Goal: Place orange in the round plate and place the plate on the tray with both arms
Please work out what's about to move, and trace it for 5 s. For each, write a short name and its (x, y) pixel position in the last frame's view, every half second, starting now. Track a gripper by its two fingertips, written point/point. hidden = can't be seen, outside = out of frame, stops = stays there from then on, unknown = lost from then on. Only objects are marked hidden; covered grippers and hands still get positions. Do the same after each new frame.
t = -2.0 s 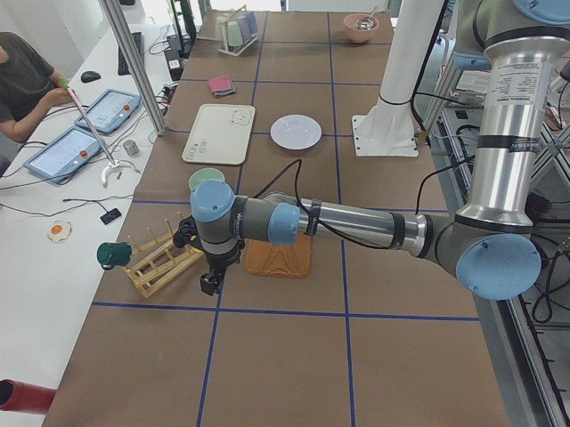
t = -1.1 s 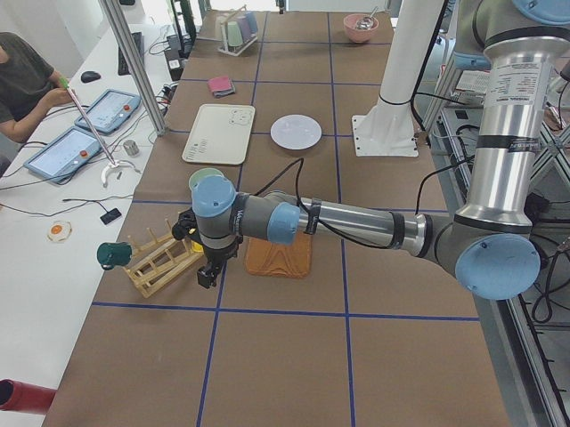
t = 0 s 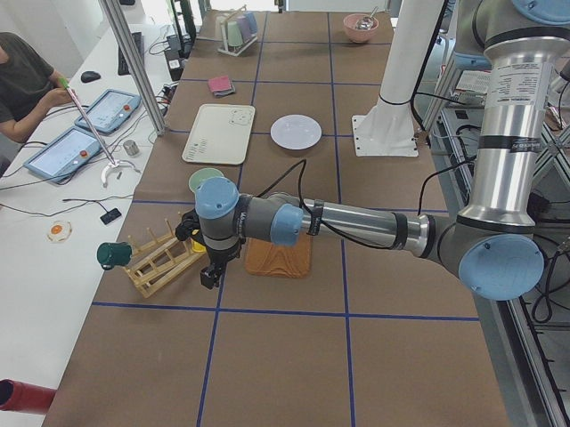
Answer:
orange: hidden hidden hidden (272, 222) (272, 222) (272, 222) (272, 222) (272, 221) (272, 212) (272, 202) (273, 193)
robot's left gripper: (216, 284)/(235, 258) (215, 282)/(235, 256) (228, 245)/(245, 225) (248, 224)/(263, 206) (258, 223)/(273, 207) (263, 226)/(278, 209) (266, 227)/(281, 211) (266, 227)/(280, 211) (263, 227)/(278, 211) (264, 228)/(278, 213) (267, 201)/(275, 186)
robot's right gripper: (281, 14)/(277, 8) (280, 15)/(276, 8) (279, 18)/(274, 11) (280, 21)/(274, 15) (281, 25)/(275, 19) (282, 28)/(276, 22) (282, 29)/(276, 23) (283, 30)/(277, 24) stops

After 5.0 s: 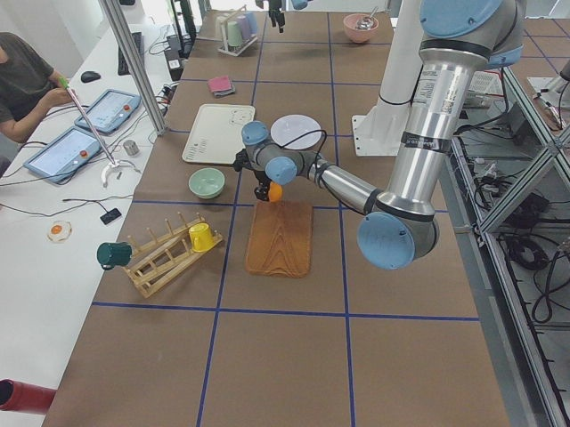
orange: (273, 192) (279, 169) (286, 146) (292, 128) (293, 129) (294, 132) (294, 134) hidden hidden hidden (294, 134)
robot's left gripper: (267, 198)/(275, 184) (282, 146)/(284, 132) (290, 126)/(291, 116) (289, 138)/(291, 128) (291, 136)/(293, 126) (293, 137)/(295, 126) (290, 133)/(293, 119) (270, 155)/(279, 140) (233, 193)/(250, 176) (214, 216)/(233, 199) (209, 225)/(229, 208)
robot's right gripper: (282, 34)/(275, 28) (281, 34)/(275, 29) (281, 34)/(274, 28) (281, 34)/(274, 29) (281, 34)/(274, 29) (281, 34)/(274, 29) (281, 38)/(273, 34) (280, 60)/(275, 57) (282, 81)/(281, 81) (293, 90)/(296, 98) (300, 95)/(305, 106)

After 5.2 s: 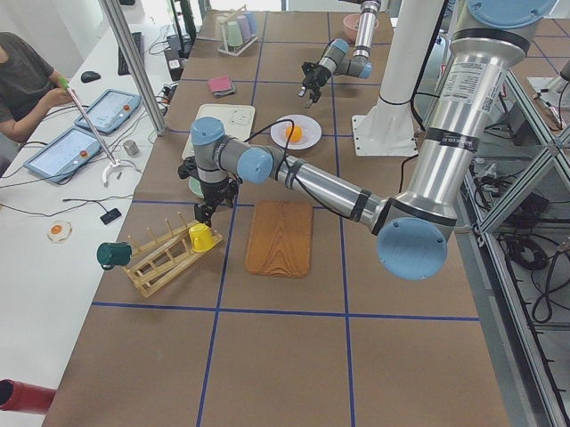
orange: (294, 134) (294, 134) (294, 134) (293, 134) (287, 133) (274, 131) (252, 128) (232, 125) hidden hidden hidden
round white plate: (296, 132) (296, 132) (296, 132) (295, 131) (292, 129) (280, 127) (260, 125) (240, 124) (234, 125) (228, 127) (224, 128)
robot's left gripper: (209, 225)/(229, 208) (209, 226)/(229, 209) (210, 227)/(230, 210) (212, 224)/(232, 207) (213, 222)/(232, 204) (213, 222)/(232, 204) (213, 220)/(232, 202) (218, 219)/(237, 201) stops
robot's right gripper: (299, 98)/(305, 108) (299, 107)/(305, 115) (299, 112)/(303, 120) (298, 116)/(301, 121) (298, 118)/(298, 119) (293, 112)/(293, 113) (275, 108)/(275, 108) (251, 115)/(251, 115) (238, 117)/(238, 118) (236, 118)/(237, 118) (235, 114)/(241, 121)

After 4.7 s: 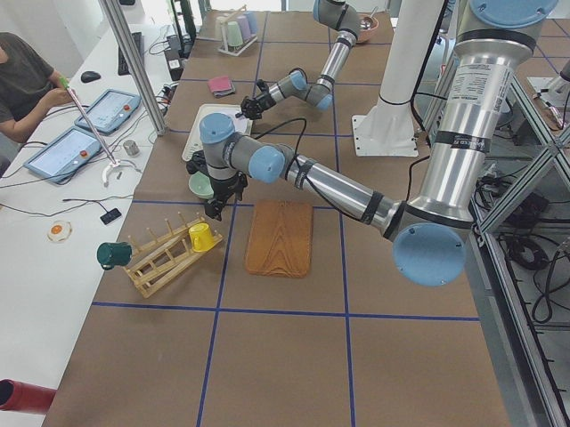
robot's left gripper: (219, 219)/(238, 201) (218, 218)/(237, 200) (218, 217)/(237, 199) (218, 218)/(238, 199) (220, 220)/(239, 202) (220, 225)/(241, 206) (222, 243)/(244, 224) (235, 268)/(252, 242) (241, 276)/(256, 249) (242, 282)/(257, 254) (237, 295)/(254, 268)
robot's right gripper: (236, 118)/(237, 119) (243, 108)/(252, 119) (258, 100)/(265, 110) (267, 97)/(269, 98) (264, 77)/(260, 72) (272, 40)/(266, 33) (275, 22)/(267, 15) (276, 14)/(269, 8) (282, 14)/(276, 7) stops

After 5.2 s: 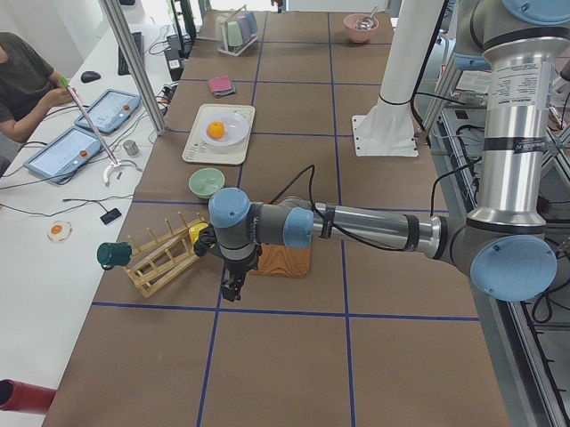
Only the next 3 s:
robot's left gripper: (237, 297)/(254, 270) (237, 297)/(252, 270) (235, 291)/(249, 263) (236, 292)/(247, 263) (234, 291)/(243, 262) (234, 283)/(238, 254) (233, 283)/(238, 254)

